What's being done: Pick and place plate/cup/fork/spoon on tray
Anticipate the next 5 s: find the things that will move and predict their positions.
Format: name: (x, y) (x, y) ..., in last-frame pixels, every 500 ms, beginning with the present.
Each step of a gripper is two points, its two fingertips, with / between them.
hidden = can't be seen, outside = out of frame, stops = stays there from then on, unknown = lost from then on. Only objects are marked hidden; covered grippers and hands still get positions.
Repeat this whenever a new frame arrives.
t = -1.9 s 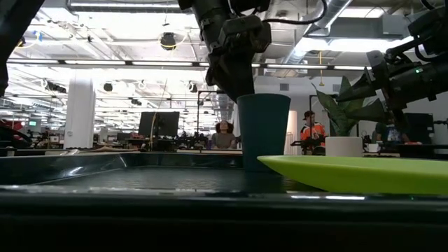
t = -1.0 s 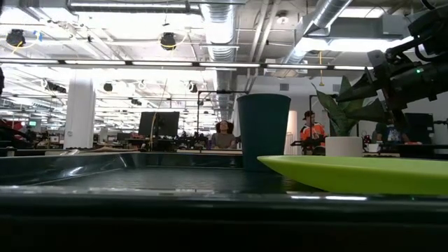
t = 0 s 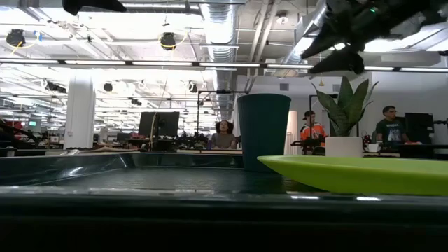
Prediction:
robot's left gripper: (126, 10)/outside (125, 15)/(130, 4) (117, 35)/(121, 22) (117, 33)/(121, 19) stops
robot's right gripper: (300, 56)/(308, 72) (270, 72)/(282, 85) (255, 94)/(267, 104) (256, 92)/(267, 103) (259, 95)/(269, 106) (260, 96)/(271, 106) (260, 96)/(271, 106) (260, 96)/(271, 106) (260, 96)/(271, 106) (260, 96)/(271, 106) (257, 94)/(269, 104)

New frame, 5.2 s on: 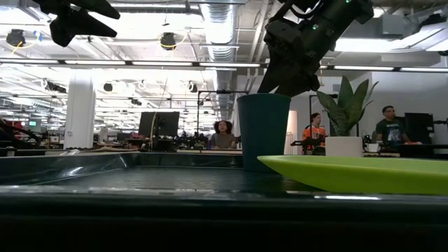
robot's right gripper: (258, 93)/(269, 105) (258, 94)/(269, 105) (259, 94)/(270, 105) (259, 94)/(269, 105) (259, 94)/(269, 105) (259, 94)/(269, 105) (259, 93)/(269, 105) (259, 94)/(269, 105) (260, 93)/(270, 103) (259, 113)/(270, 120) (262, 114)/(273, 121)

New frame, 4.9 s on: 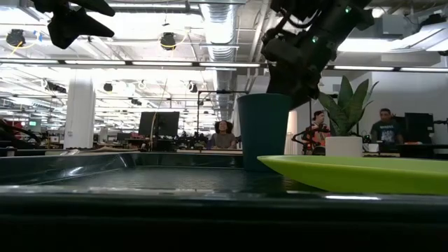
dark teal cup: (264, 132) (266, 132) (268, 132) (285, 131) (325, 131) (366, 130) (379, 132) (379, 133) (383, 137) stops
robot's right gripper: (260, 111)/(271, 119) (263, 116)/(269, 119) (266, 116)/(266, 117) (269, 104)/(269, 104) (327, 97)/(327, 98) (368, 102)/(369, 102) (368, 111)/(369, 112) (368, 111)/(370, 113) (366, 110)/(371, 114) (360, 111)/(369, 116) (337, 83)/(346, 92)

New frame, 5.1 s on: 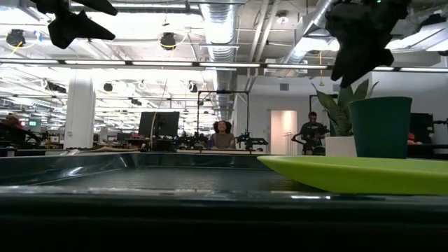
fork with peach handle: hidden hidden hidden hidden hidden hidden hidden hidden hidden (265, 132) (259, 112)
robot's right gripper: (331, 80)/(340, 88) (310, 87)/(322, 94) (289, 116)/(305, 120) (265, 147)/(282, 150) (260, 161)/(278, 161) (263, 163)/(277, 162) (268, 163)/(271, 163) (267, 163)/(269, 163) (264, 163)/(267, 163) (257, 150)/(260, 151) (251, 110)/(254, 111)

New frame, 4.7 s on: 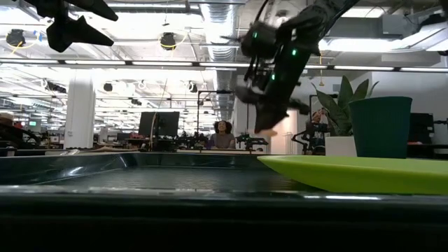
fork with peach handle: (265, 132) (255, 98) (243, 84) (235, 75) (233, 72) (231, 70) (229, 67) stops
robot's left gripper: (113, 43)/(116, 21) (113, 43)/(118, 21) (114, 43)/(123, 20) (120, 40)/(131, 17) (130, 44)/(143, 23) (140, 41)/(152, 20) (149, 47)/(162, 27) (176, 52)/(188, 32) (189, 57)/(201, 38) (189, 59)/(200, 41) (190, 60)/(199, 46)
robot's right gripper: (255, 133)/(257, 133) (248, 98)/(251, 99) (239, 82)/(242, 84) (232, 72)/(234, 74) (231, 72)/(234, 74) (229, 69)/(232, 71) (226, 64)/(229, 66) stops

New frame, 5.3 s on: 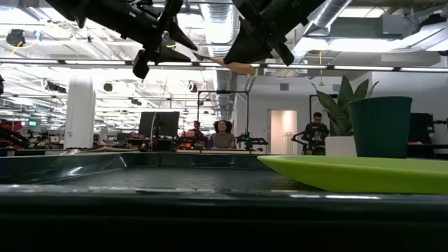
fork with peach handle: (227, 64) (218, 69) (210, 74) (194, 57) (174, 26) (156, 15) (146, 80) (134, 126) (125, 154) (120, 160) (113, 163)
robot's left gripper: (191, 59)/(197, 50) (193, 58)/(194, 57) (192, 61)/(192, 61) (201, 47)/(201, 47) (186, 6)/(186, 6) (192, 14)/(192, 14) (200, 66)/(200, 66) (196, 89)/(196, 89) (189, 108)/(189, 108) (183, 121)/(183, 119) (182, 128)/(185, 118)
robot's right gripper: (226, 61)/(228, 63) (225, 61)/(228, 63) (225, 61)/(228, 63) (249, 23)/(257, 36) outside outside outside outside stops

